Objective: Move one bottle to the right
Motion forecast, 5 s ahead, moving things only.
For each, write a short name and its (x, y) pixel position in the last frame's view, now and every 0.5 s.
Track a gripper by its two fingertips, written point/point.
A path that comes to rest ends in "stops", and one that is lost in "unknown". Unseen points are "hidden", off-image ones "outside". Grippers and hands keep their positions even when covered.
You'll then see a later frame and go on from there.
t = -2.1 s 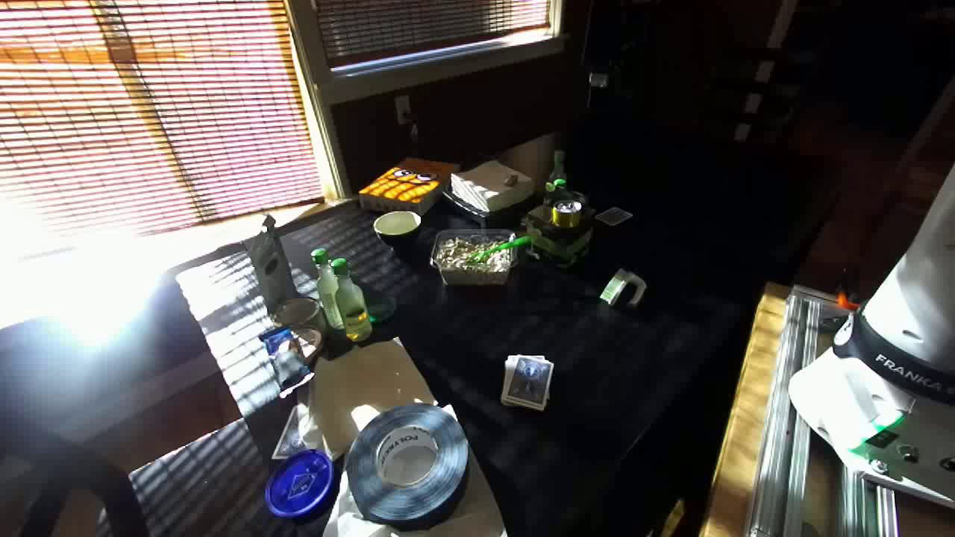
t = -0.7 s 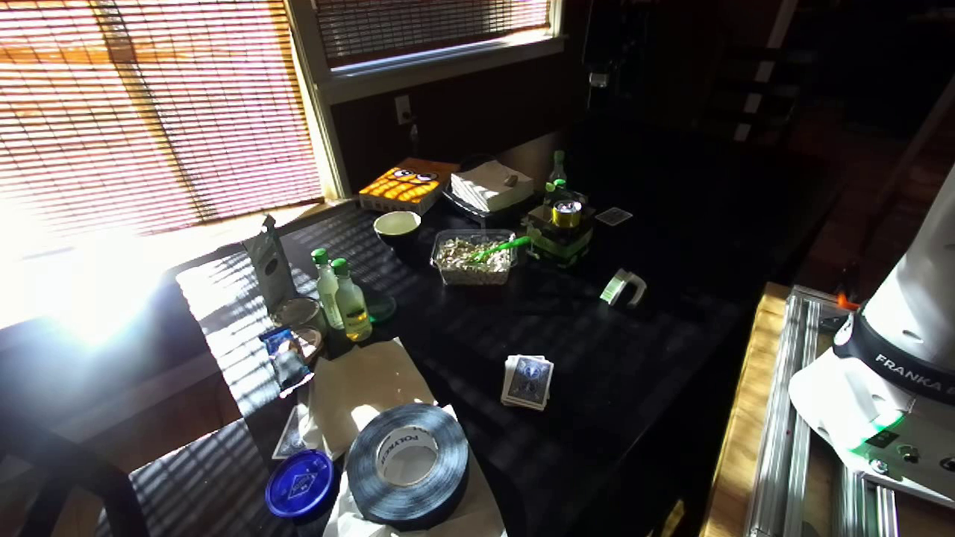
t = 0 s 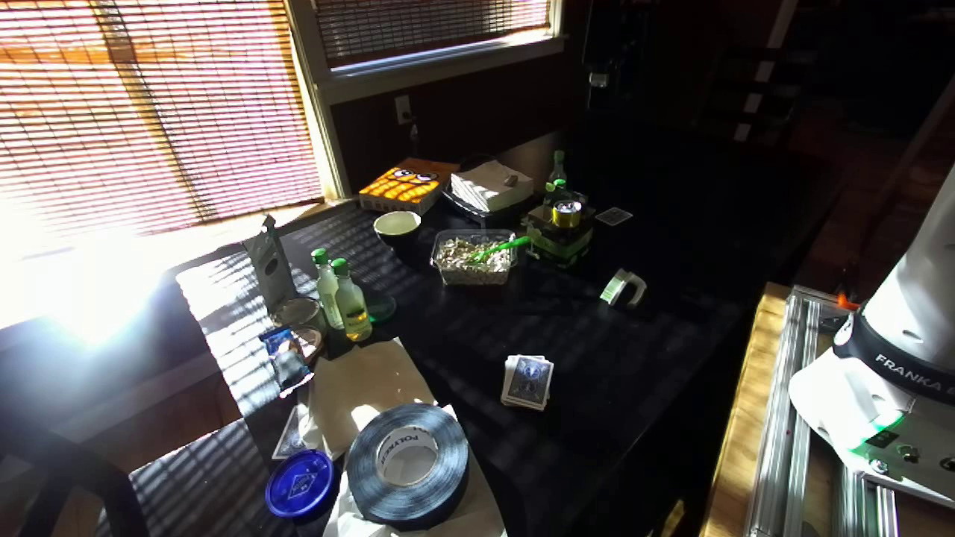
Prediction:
gripper: (623, 94)/(598, 108) (623, 94)/(598, 108) (611, 95)/(582, 107) (513, 125)/(466, 140) (430, 164)/(367, 189) (396, 212)/(341, 242) (386, 212)/(330, 240) (357, 225)/(300, 251) (350, 253)/(299, 278) (359, 257)/(311, 283) (370, 273)/(326, 297)

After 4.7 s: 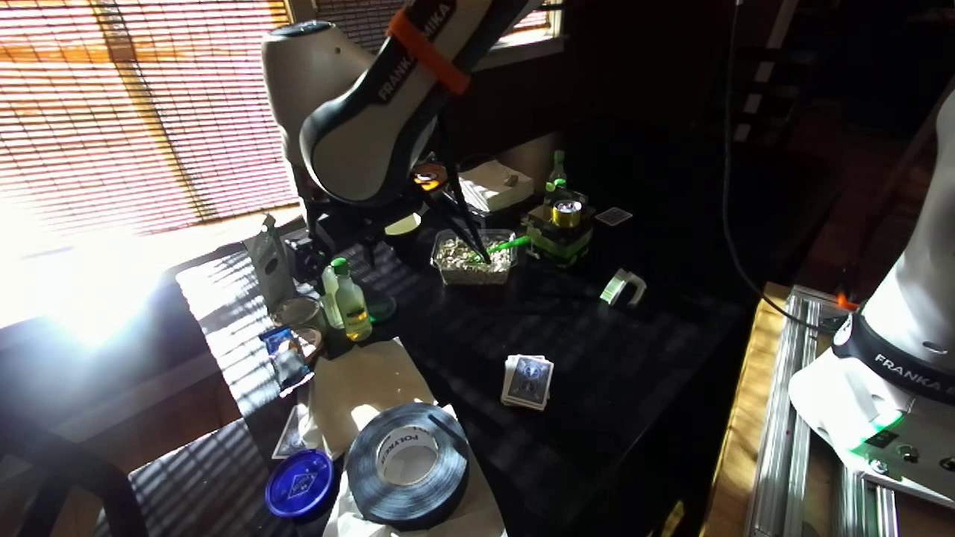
green-capped bottle: (351, 304) (351, 304) (351, 304) (352, 304) (356, 299) (365, 275) (397, 250) (422, 237) (436, 225) (453, 194) (471, 165)
gripper: (368, 263)/(322, 289) (365, 274)/(321, 297) (362, 265)/(321, 285) (355, 275)/(333, 287) (355, 274)/(342, 281) (360, 252)/(347, 258) (405, 215)/(392, 220) (415, 217)/(403, 222) (440, 198)/(427, 201) (472, 165)/(459, 166) (476, 144)/(463, 143)

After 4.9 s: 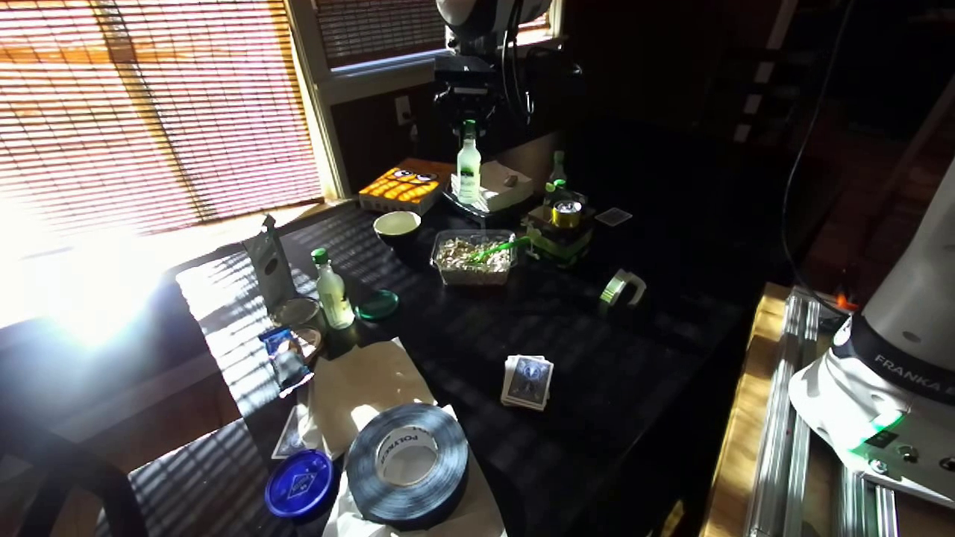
green-capped bottle: (469, 167) (488, 152) (507, 137) (512, 140) (516, 143) (524, 150) (537, 167) (544, 176) stops
gripper: (477, 144)/(464, 144) (482, 133)/(470, 132) (518, 113)/(505, 112) (521, 115)/(508, 113) (522, 116)/(509, 115) (535, 126)/(522, 126) (546, 143)/(533, 143) (554, 152)/(540, 153) stops

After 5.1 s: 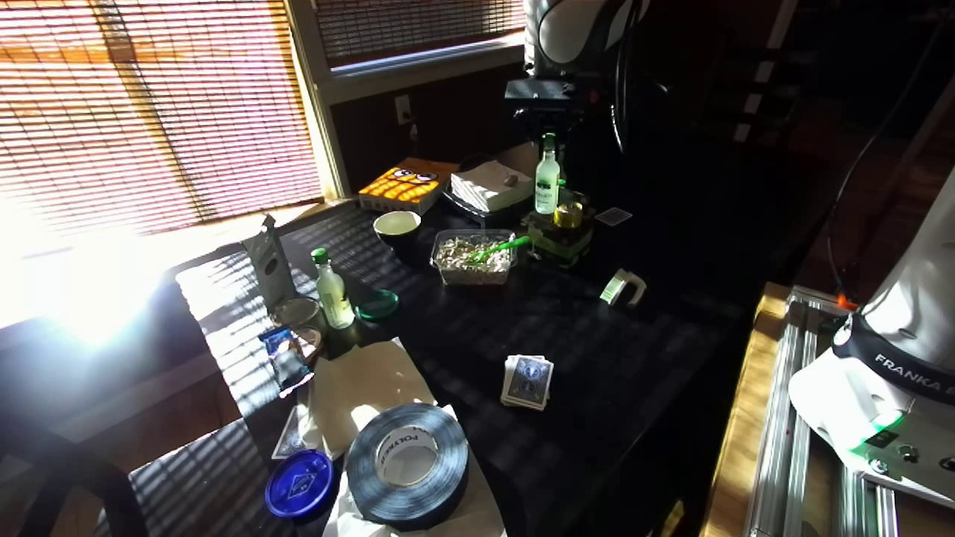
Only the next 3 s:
green-capped bottle: (548, 179) (545, 187) (547, 208) (550, 226) stops
gripper: (556, 156)/(543, 156) (552, 166)/(539, 165) (555, 187)/(542, 187) (558, 205)/(545, 205) (567, 209)/(543, 209) (560, 180)/(536, 179) (555, 134)/(513, 126)

